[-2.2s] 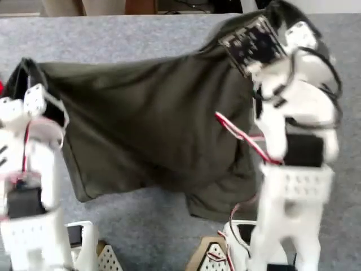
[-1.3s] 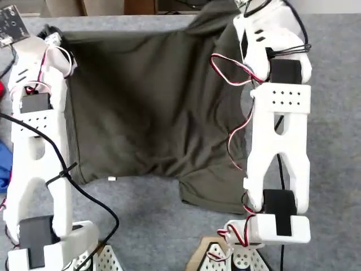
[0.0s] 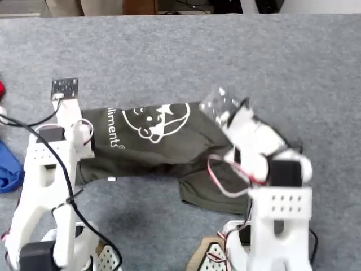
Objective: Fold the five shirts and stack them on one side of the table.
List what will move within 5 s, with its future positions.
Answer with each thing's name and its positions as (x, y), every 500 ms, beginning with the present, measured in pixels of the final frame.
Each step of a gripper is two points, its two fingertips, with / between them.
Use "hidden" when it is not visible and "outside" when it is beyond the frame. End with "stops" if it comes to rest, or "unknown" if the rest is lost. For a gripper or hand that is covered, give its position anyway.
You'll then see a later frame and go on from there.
left gripper: (85, 155)/(89, 154) (82, 161)/(87, 160) (83, 167)/(88, 166) (81, 169)/(90, 152) (73, 128)/(83, 117) (77, 127)/(87, 120) (82, 127)/(91, 123) (85, 131)/(93, 128) (85, 148)/(92, 146) (83, 161)/(90, 159) (80, 169)/(87, 167)
right gripper: (232, 157)/(238, 154) (229, 177)/(234, 173) (229, 181)/(234, 176) (230, 182)/(249, 150) (230, 158)/(243, 127) (233, 141)/(243, 122) (237, 124)/(244, 117) (238, 120)/(244, 118) (234, 142)/(241, 139) (232, 155)/(239, 153) (232, 155)/(239, 153)

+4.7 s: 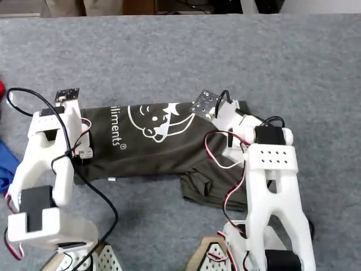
dark olive printed T-shirt: (170, 147) (170, 150) (170, 150) (170, 148) (167, 142) stops
left gripper: (82, 163)/(89, 161) (79, 174)/(86, 172) (85, 134)/(92, 129) (86, 120)/(93, 116) (72, 96)/(80, 92) (65, 89)/(72, 85) (64, 111)/(71, 106) (65, 144)/(71, 139) (62, 155)/(68, 151) stops
right gripper: (232, 155)/(239, 153) (232, 155)/(239, 153) (232, 150)/(239, 146) (227, 135)/(234, 132) (230, 125)/(236, 122) (219, 143)/(226, 140) (202, 165)/(211, 161) (188, 178)/(197, 172) (186, 181)/(195, 175) (189, 177)/(198, 172) (190, 175)/(199, 170)

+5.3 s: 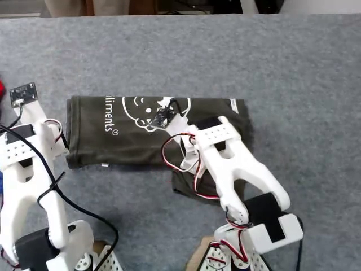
dark olive printed T-shirt: (165, 139) (164, 140) (164, 140) (164, 141) (164, 141) (164, 141) (164, 141) (163, 140) (161, 136) (158, 132) (157, 131)
left gripper: (63, 156)/(69, 152) (64, 158)/(70, 154) (64, 158)/(70, 154) (64, 159)/(70, 155) (66, 164)/(72, 160) stops
right gripper: (190, 175)/(198, 171) (178, 184)/(186, 180) (180, 190)/(189, 185) (182, 195)/(191, 189) (183, 196)/(194, 190) (195, 205)/(208, 194) (198, 204)/(207, 197) (199, 197)/(206, 193) (197, 168)/(203, 164) (195, 133)/(201, 130) (191, 116)/(198, 114)

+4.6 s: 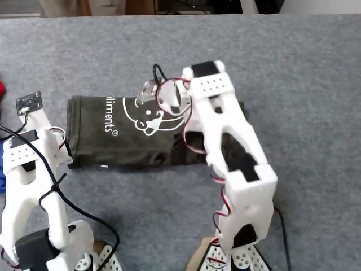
left gripper: (67, 165)/(73, 161) (67, 165)/(73, 161) (67, 165)/(73, 161) (70, 165)/(76, 161) (71, 165)/(77, 161) (71, 165)/(77, 161) (67, 162)/(74, 158) (57, 155)/(67, 149) (50, 147)/(62, 141) (52, 137)/(68, 133) (63, 130)/(76, 127)
right gripper: (195, 126)/(200, 123) (191, 114)/(197, 111) (204, 127)/(214, 123) (197, 146)/(206, 141) (209, 129)/(217, 125) (212, 120)/(220, 116) (205, 127)/(212, 124) (214, 121)/(222, 118) (225, 117)/(232, 113) (235, 118)/(242, 115) (234, 120)/(241, 116)

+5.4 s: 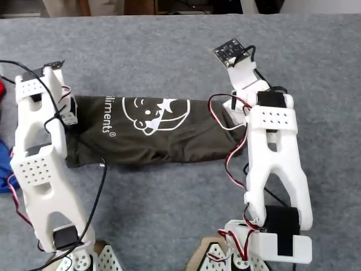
dark olive printed T-shirt: (156, 131) (145, 133) (145, 133) (161, 132) (178, 131) (180, 130) stops
left gripper: (69, 130)/(75, 128) (58, 131)/(64, 129) (71, 123)/(77, 121) (128, 116)/(133, 116) (188, 116)/(193, 118) (204, 119)/(209, 121) (212, 120)/(219, 123) (164, 106)/(172, 106) (110, 93)/(118, 90) (88, 101)/(97, 98) (105, 106)/(115, 103)
right gripper: (234, 120)/(241, 116) (255, 116)/(262, 114) (275, 118)/(282, 117) (280, 120)/(287, 120) (280, 120)/(287, 120) (280, 120)/(287, 120) (280, 120)/(287, 120) (258, 108)/(266, 106) (230, 97)/(238, 92) (205, 94)/(214, 88) (201, 94)/(211, 89)

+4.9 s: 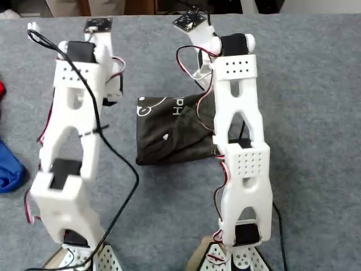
left gripper: (105, 105)/(116, 102) (104, 112)/(112, 107) stops
right gripper: (204, 91)/(214, 85) (189, 108)/(199, 103) (182, 112)/(191, 108) (176, 116)/(183, 112) (193, 134)/(199, 131) (210, 152)/(215, 150) (195, 118)/(204, 113) (185, 124)/(193, 120) (200, 141)/(208, 137) (216, 158)/(222, 155) (222, 152)/(230, 149)

